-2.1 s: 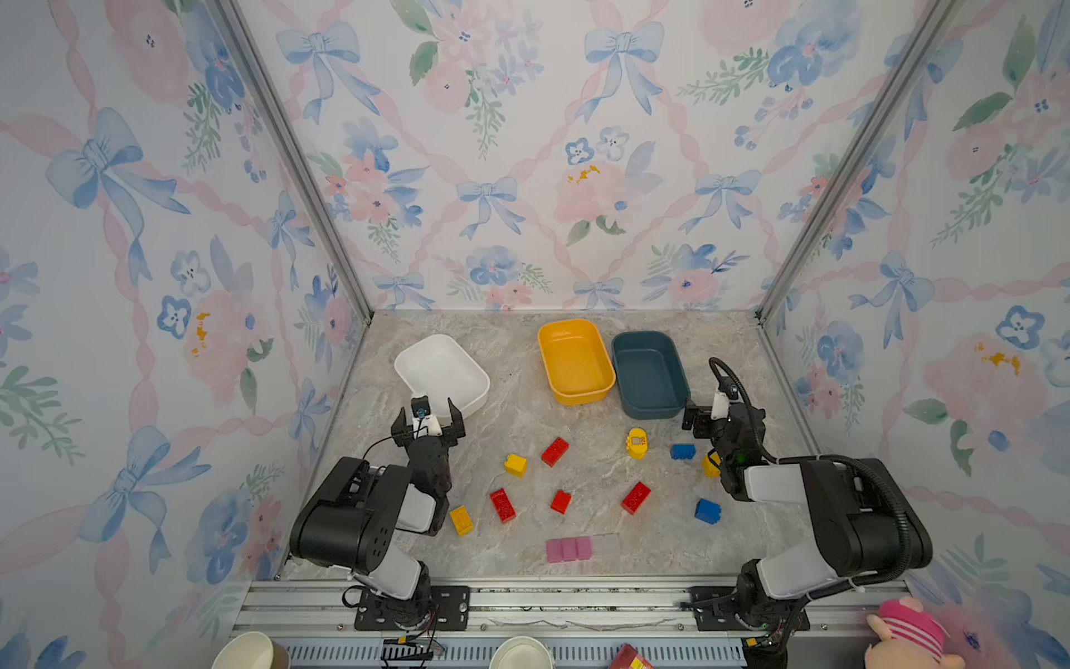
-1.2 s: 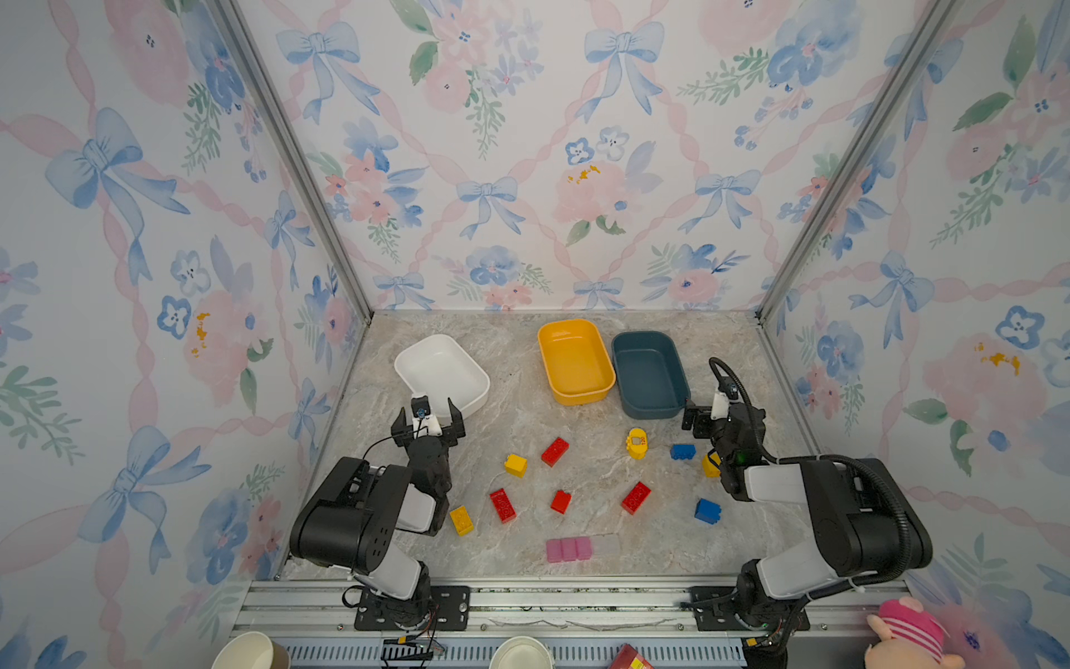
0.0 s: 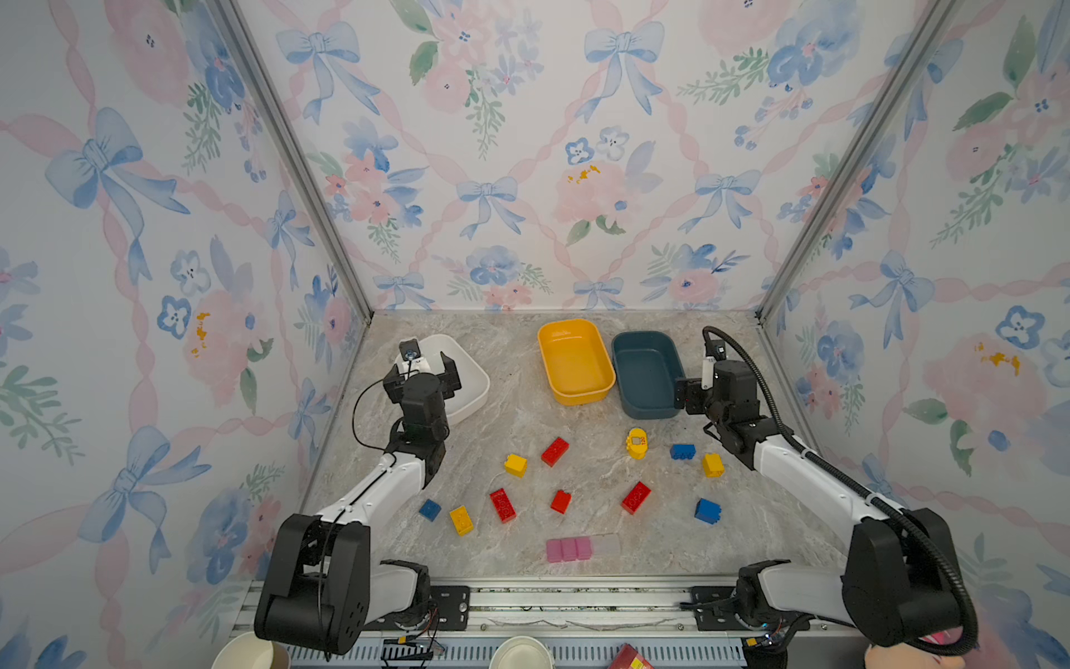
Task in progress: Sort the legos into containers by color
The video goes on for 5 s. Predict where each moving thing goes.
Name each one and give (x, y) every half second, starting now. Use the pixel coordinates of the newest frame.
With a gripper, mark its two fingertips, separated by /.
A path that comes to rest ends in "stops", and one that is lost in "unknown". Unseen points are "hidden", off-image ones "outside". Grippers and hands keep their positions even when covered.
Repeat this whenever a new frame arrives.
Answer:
white plastic bin: (441, 378) (444, 378) (445, 378) (456, 378) (480, 378) (505, 376) (512, 376) (513, 373) stops
robot's left gripper: (398, 366)/(441, 355) (388, 384)/(416, 368) (403, 397)/(423, 385) (421, 395)/(428, 390) (447, 384)/(449, 383) (475, 379)/(476, 379) (481, 378)/(482, 378) (481, 372)/(483, 372) (483, 372)/(484, 372) (485, 371)/(493, 369) (477, 366)/(501, 362)
robot's right gripper: (677, 380)/(721, 378) (663, 388)/(706, 385) (659, 392)/(701, 389) (659, 393)/(701, 390) (659, 393)/(701, 390) (659, 392)/(701, 390) (659, 392)/(700, 390) (659, 391)/(701, 389) (658, 391)/(700, 389) (660, 395)/(702, 394) (690, 378)/(730, 385)

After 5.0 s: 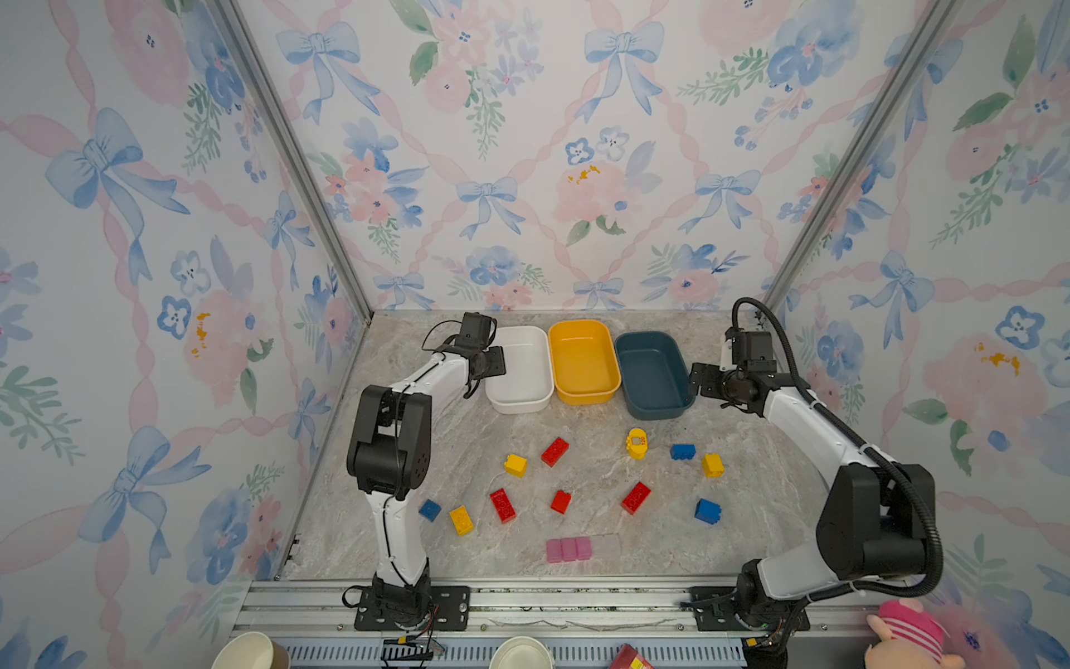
robot's left gripper: (477, 366)/(501, 362) (467, 355)/(501, 348) (463, 367)/(498, 358) (463, 366)/(498, 357) (464, 365)/(499, 356) (466, 366)/(501, 357) (466, 366)/(502, 357) (466, 364)/(502, 356) (464, 377)/(500, 368) (464, 387)/(499, 378) (465, 390)/(499, 380)
robot's right gripper: (690, 378)/(730, 385) (684, 387)/(711, 393) (688, 383)/(698, 386) (689, 384)/(692, 384) (684, 375)/(687, 376) (678, 373)/(681, 373) (665, 374)/(682, 374) (668, 369)/(696, 371) (646, 416)/(681, 417) (625, 433)/(660, 433) (620, 445)/(653, 443)

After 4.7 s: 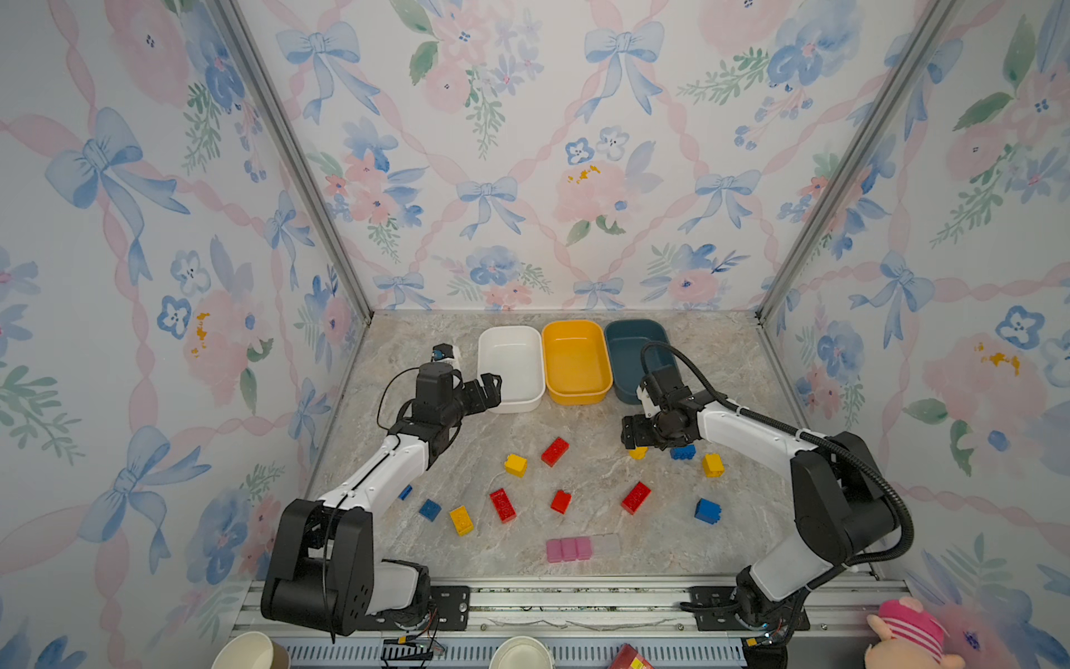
rounded yellow printed lego: (637, 443) (637, 443) (637, 443) (637, 443) (624, 423) (603, 390) (589, 373) stops
robot's right gripper: (622, 439)/(657, 438) (621, 445)/(652, 443) (621, 445)/(648, 442) (625, 444)/(642, 442) (610, 420)/(627, 418) (586, 369)/(602, 366) (577, 371)/(592, 368) (575, 375)/(596, 371) (588, 377)/(619, 371) (644, 419)/(683, 417) (665, 447)/(702, 448)

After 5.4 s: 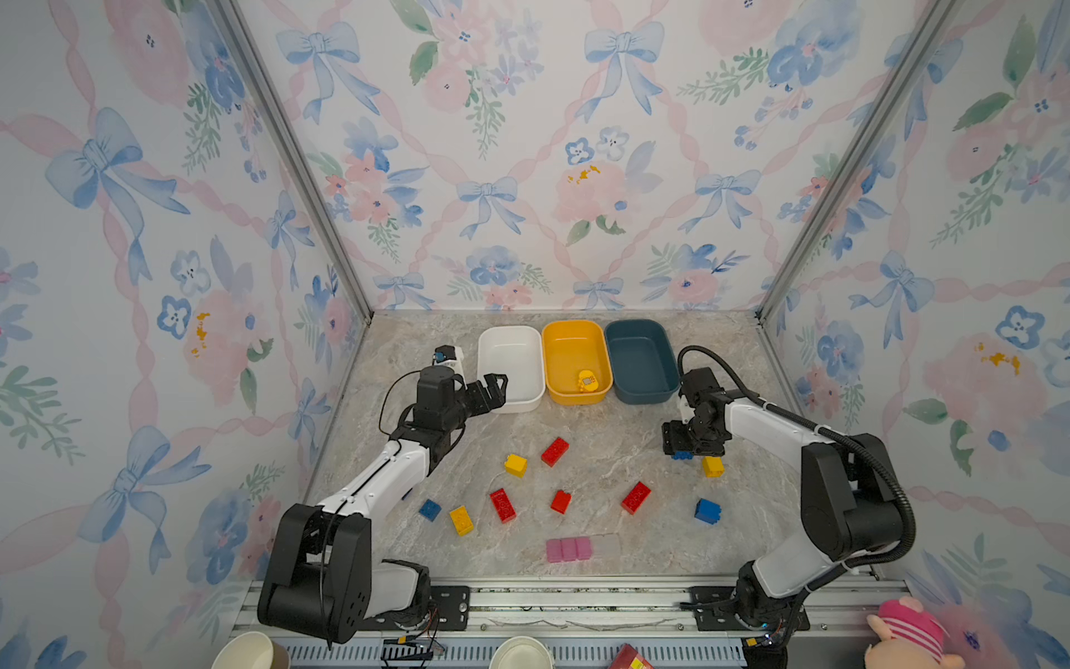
small blue lego brick: (682, 452) (682, 452) (681, 449) (675, 424) (657, 378) (640, 382) (634, 388) stops
robot's right gripper: (665, 449)/(698, 450) (669, 449)/(695, 450) (671, 449)/(692, 450) (667, 424)/(688, 424) (646, 374)/(666, 375) (627, 378)/(646, 378) (624, 378)/(650, 378) (638, 391)/(672, 392) (661, 442)/(703, 449) (683, 489)/(730, 506) (691, 495)/(729, 513)

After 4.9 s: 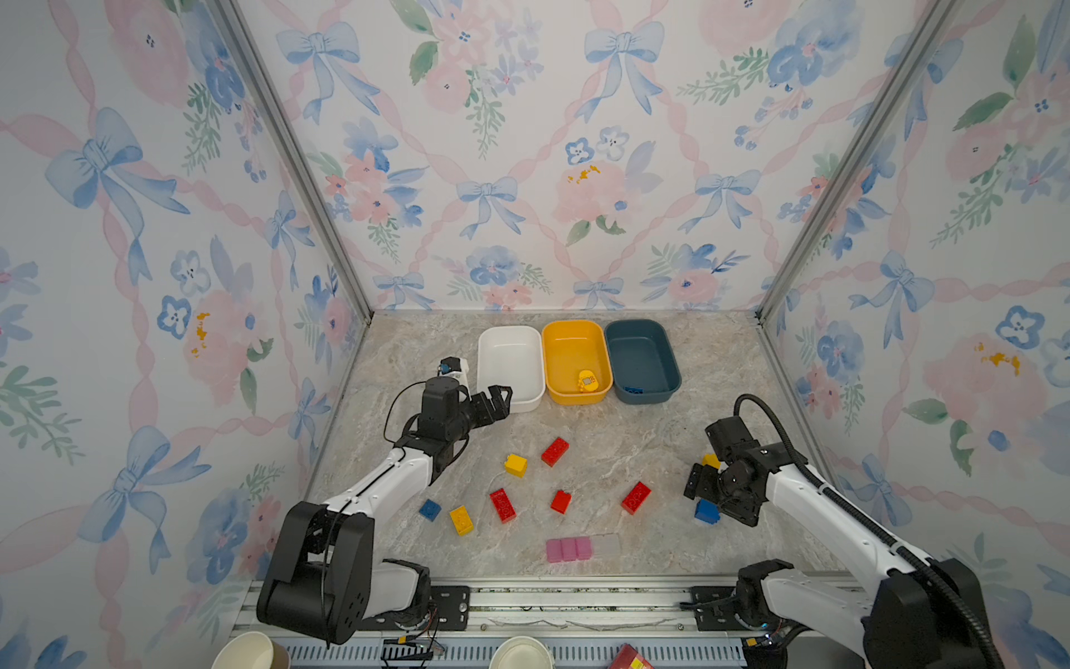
larger blue lego brick: (707, 510) (707, 510) (706, 510) (695, 468) (676, 403) (650, 371) (637, 378) stops
robot's left gripper: (478, 401)/(510, 391) (478, 401)/(510, 391) (478, 401)/(510, 391) (478, 401)/(511, 391) (476, 404)/(509, 394) (475, 406)/(508, 397) (471, 410)/(505, 400) (475, 421)/(509, 413) (492, 433)/(525, 432) (498, 448)/(531, 452) (504, 457)/(534, 463)
robot's right gripper: (690, 494)/(731, 513) (692, 501)/(722, 516) (697, 504)/(717, 514) (687, 459)/(707, 467) (667, 398)/(687, 402) (640, 366)/(657, 368) (630, 370)/(655, 372) (630, 368)/(660, 371) (639, 371)/(679, 375) (652, 403)/(693, 408) (656, 411)/(698, 416)

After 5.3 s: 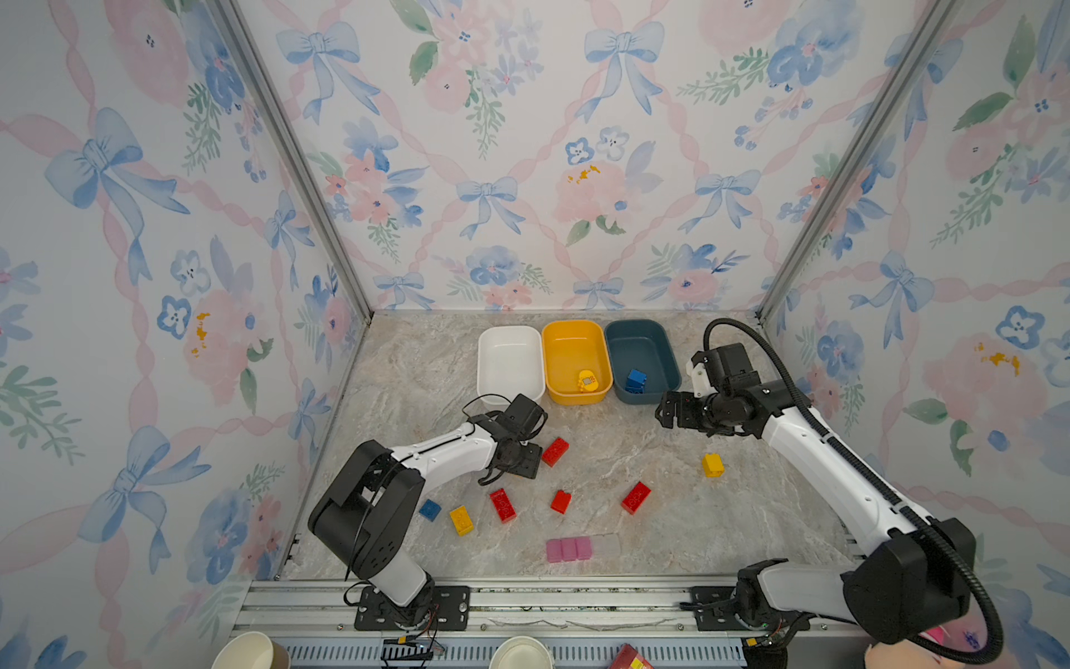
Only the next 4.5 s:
robot's left gripper: (507, 460)/(534, 466) (510, 461)/(528, 465) (521, 426)/(539, 429) (561, 374)/(578, 377) (566, 377)/(582, 379) (560, 376)/(588, 380) (563, 372)/(593, 377) (550, 409)/(583, 419) (544, 429)/(574, 442) (543, 440)/(567, 452)
robot's right gripper: (656, 414)/(697, 420) (656, 419)/(697, 425) (658, 419)/(699, 426) (658, 417)/(699, 425) (662, 417)/(703, 425) (667, 423)/(708, 433) (653, 437)/(694, 446) (649, 446)/(690, 453) stops

